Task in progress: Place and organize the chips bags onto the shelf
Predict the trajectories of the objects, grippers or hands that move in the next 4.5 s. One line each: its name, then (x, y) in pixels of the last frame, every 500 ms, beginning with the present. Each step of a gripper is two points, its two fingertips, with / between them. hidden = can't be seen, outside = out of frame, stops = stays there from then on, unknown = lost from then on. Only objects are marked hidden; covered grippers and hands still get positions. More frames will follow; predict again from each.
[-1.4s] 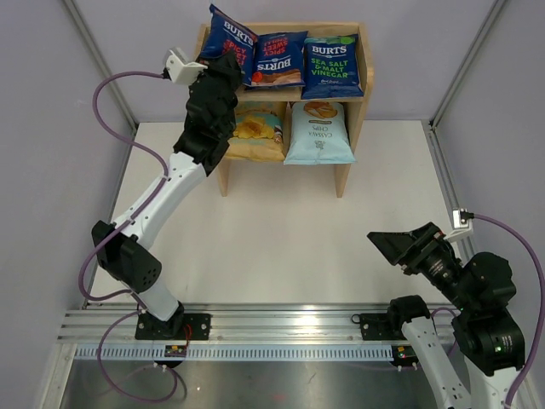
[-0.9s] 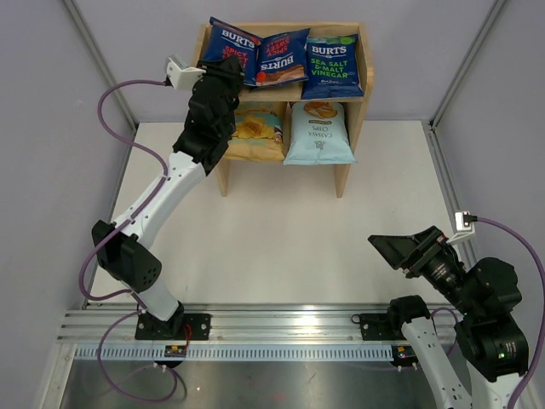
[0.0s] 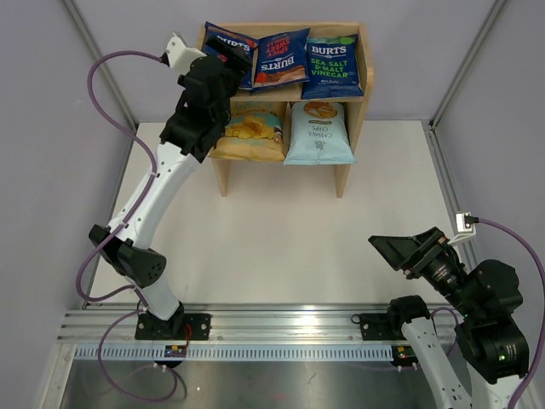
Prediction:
robot's left gripper: (220, 72)/(239, 48) (213, 82)/(238, 61) (214, 82)/(230, 72) (227, 79)/(229, 77) (234, 77)/(237, 74) (223, 83)/(236, 68) (197, 106)/(223, 85) (158, 164)/(190, 152) (149, 207)/(184, 206) (158, 221)/(191, 225)
robot's right gripper: (372, 237)/(380, 241) (371, 240)/(379, 243) (369, 241)/(377, 245) (368, 244)/(375, 247) (369, 244)/(375, 247) (369, 244)/(375, 247) (369, 240)/(386, 241) (388, 228)/(419, 230) (395, 222)/(430, 224) (388, 215)/(422, 216)

